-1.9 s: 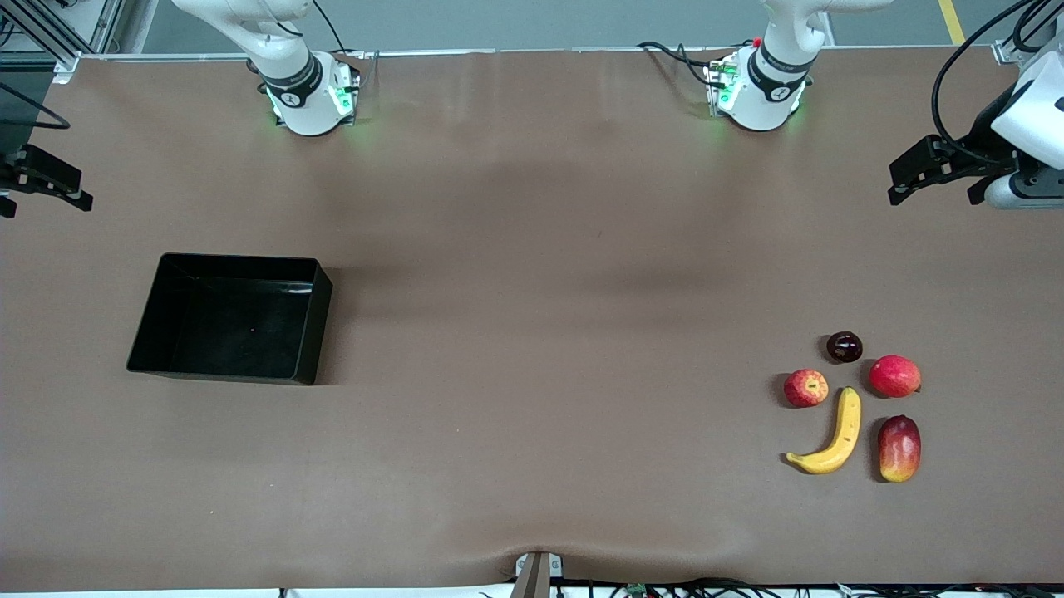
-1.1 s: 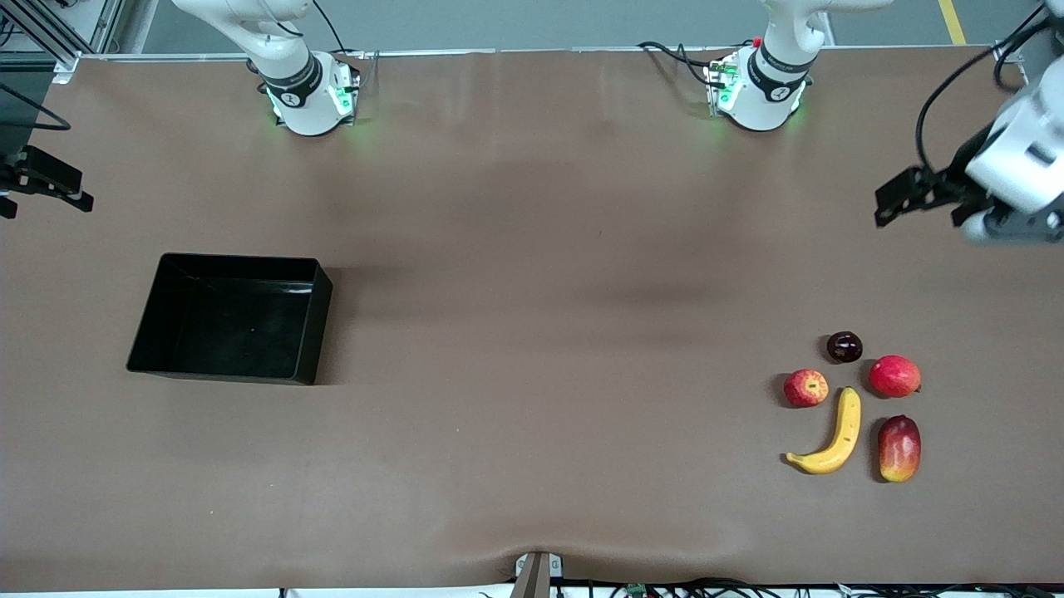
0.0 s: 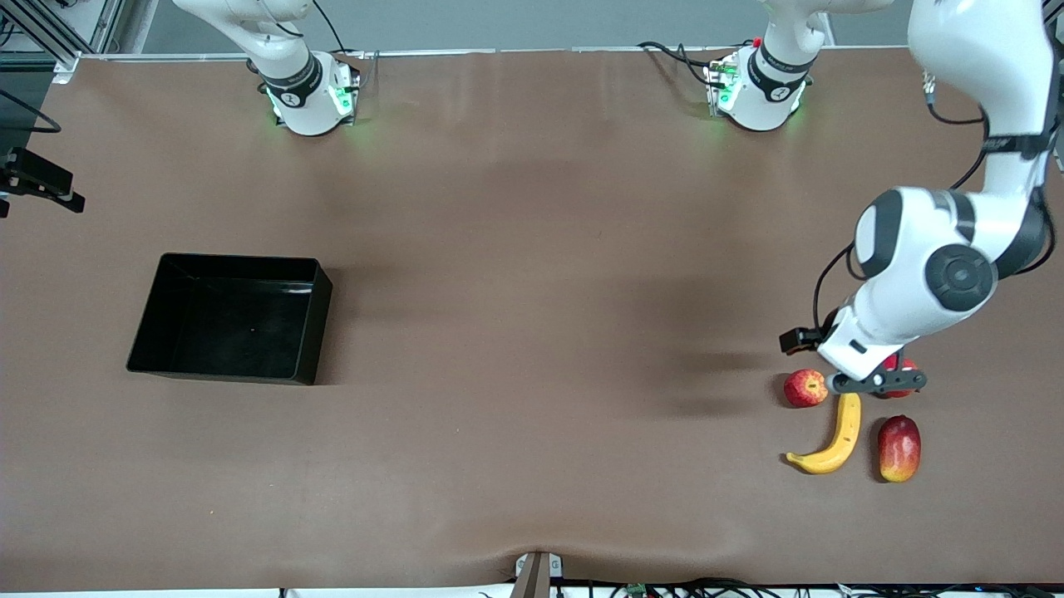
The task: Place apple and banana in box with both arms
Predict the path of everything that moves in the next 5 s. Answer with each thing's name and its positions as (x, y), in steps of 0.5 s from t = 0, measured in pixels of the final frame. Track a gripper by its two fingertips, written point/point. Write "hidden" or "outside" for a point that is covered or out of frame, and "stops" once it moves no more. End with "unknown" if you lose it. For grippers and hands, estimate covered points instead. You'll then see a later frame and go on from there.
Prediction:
black box: (231, 317) (231, 317) (231, 317) (231, 317) (231, 317) (231, 317) (234, 308) (264, 294) (360, 298) (473, 307) (584, 316)
red apple: (806, 389) (806, 389) (807, 387) (808, 385) (806, 386) (805, 387) (814, 386) (821, 383) (819, 377) (813, 370) (807, 363)
robot's left gripper: (789, 350)/(841, 347) (797, 384)/(845, 379) (792, 395)/(837, 386) (788, 396)/(833, 387) (793, 396)/(824, 390) (793, 397)/(823, 391) (802, 398)/(833, 392) (811, 393)/(845, 387) (814, 391)/(850, 386) (806, 382)/(843, 377) (792, 374)/(829, 370)
robot's right gripper: (9, 211)/(80, 206) (10, 223)/(77, 221) (44, 276)/(100, 278) (56, 273)/(103, 280) (116, 306)/(158, 308) (149, 296)/(168, 298) (162, 285)/(165, 286) (161, 286)/(164, 285) (271, 280)/(274, 279) (382, 277)/(385, 277) (499, 286)/(502, 286)

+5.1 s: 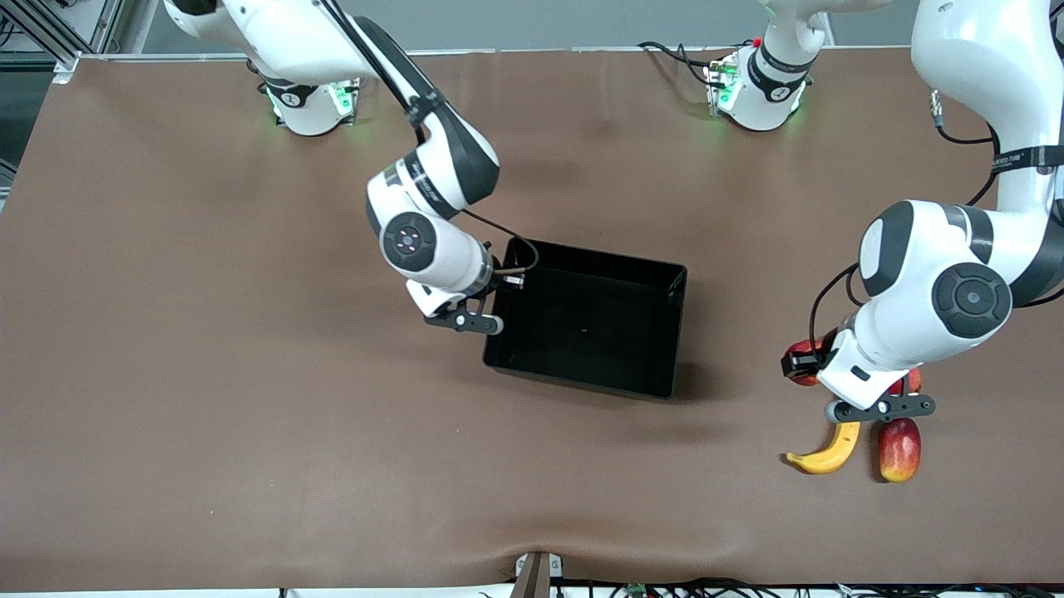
red apple: (805, 362) (790, 355) (741, 344) (678, 326) hidden hidden (622, 324) stops
robot's left gripper: (790, 373)/(827, 369) (778, 367)/(815, 362) (730, 357)/(765, 350) (643, 339)/(675, 330) (612, 338)/(643, 330) (608, 334)/(637, 326) (602, 351)/(647, 340) (693, 390)/(744, 380) (763, 412)/(815, 407) (798, 426)/(850, 431) (809, 432)/(855, 445)
robot's right gripper: (504, 286)/(506, 286) (517, 294)/(522, 295) (464, 298)/(502, 308) (317, 276)/(369, 298) (172, 271)/(236, 284) (76, 244)/(142, 241) (28, 230)/(96, 220) (48, 229)/(116, 219) (41, 226)/(109, 217) stops

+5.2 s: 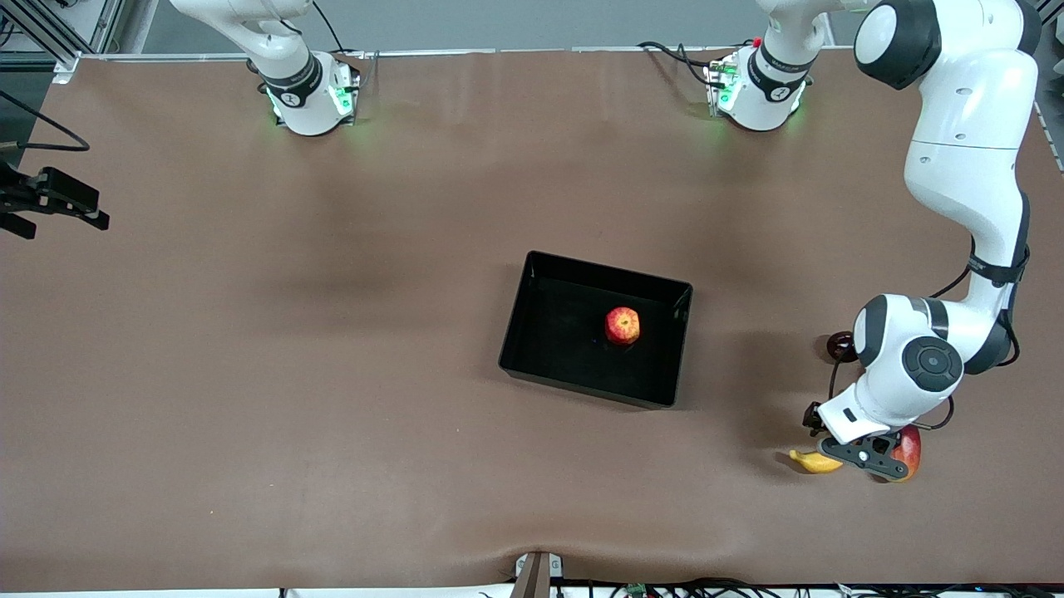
yellow banana: (835, 437) (826, 437) (830, 443) (815, 434) (739, 400) (625, 352) (568, 328) (559, 332) stops
robot's left gripper: (814, 434)/(855, 448) (823, 436)/(862, 450) (828, 444)/(846, 451) (815, 444)/(834, 452) (748, 405)/(767, 412) (607, 345)/(625, 351) (568, 328)/(584, 334) (564, 336)/(579, 341) (553, 329)/(578, 337) (587, 360)/(639, 367) (770, 359)/(835, 349)
robot's right gripper: (36, 232)/(104, 224) (30, 232)/(98, 225) (33, 234)/(100, 227) (33, 234)/(100, 227) (30, 239)/(98, 232) (21, 243)/(86, 240) (24, 247)/(88, 244) (32, 256)/(94, 253) (23, 255)/(87, 253) (3, 246)/(70, 244) (6, 212)/(74, 207)

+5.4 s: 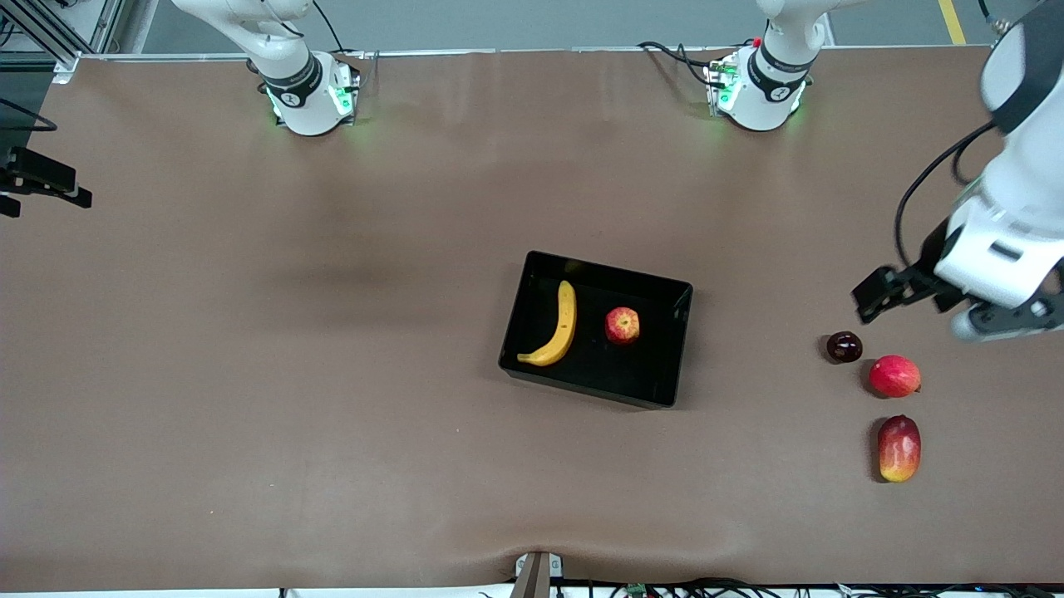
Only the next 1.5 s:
robot's left gripper: (864, 317)/(934, 306) (895, 240)/(970, 235) (883, 213)/(955, 209) (886, 215)/(957, 211)

